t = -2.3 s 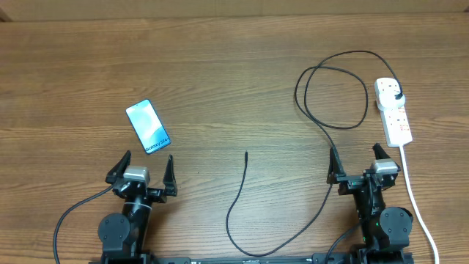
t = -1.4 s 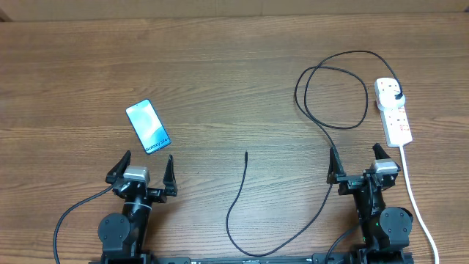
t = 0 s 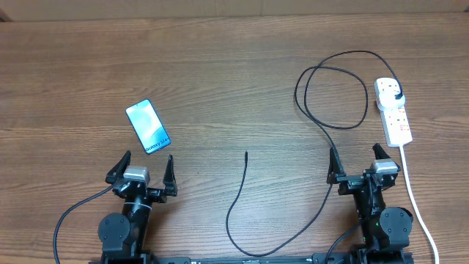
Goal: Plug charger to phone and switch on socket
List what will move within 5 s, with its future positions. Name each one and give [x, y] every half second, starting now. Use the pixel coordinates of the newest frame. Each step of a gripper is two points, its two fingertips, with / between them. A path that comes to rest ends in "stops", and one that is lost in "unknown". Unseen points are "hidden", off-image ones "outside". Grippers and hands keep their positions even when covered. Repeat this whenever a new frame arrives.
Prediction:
robot's left gripper: [131, 152]/[170, 156] [131, 152]/[170, 156] [132, 152]/[171, 156] [132, 154]/[171, 158] [117, 153]/[161, 156] [106, 144]/[152, 144] [95, 130]/[142, 127] [109, 123]/[154, 121] [111, 137]/[150, 124] [117, 143]/[153, 127] [125, 146]/[160, 130]

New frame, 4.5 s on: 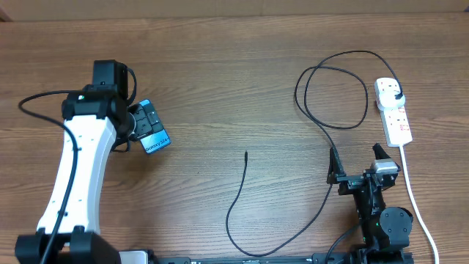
robot's left gripper: [117, 143]/[153, 127] [125, 146]/[160, 130] [126, 133]/[160, 118] [127, 133]/[161, 117] [127, 133]/[160, 116] [127, 129]/[160, 112] [126, 127]/[159, 110] [130, 134]/[161, 116] [134, 135]/[163, 118] [134, 131]/[163, 113] [132, 131]/[161, 114]

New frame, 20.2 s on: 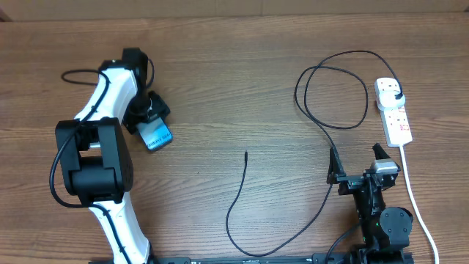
blue-screen smartphone: [149, 123] [156, 103] [181, 100] [198, 103] [204, 99] stops
robot's left gripper: [140, 131]/[161, 119] [145, 108]/[165, 93] [182, 109]/[196, 87] [196, 113]/[206, 86] [202, 109]/[208, 81] [205, 105]/[209, 75] stops

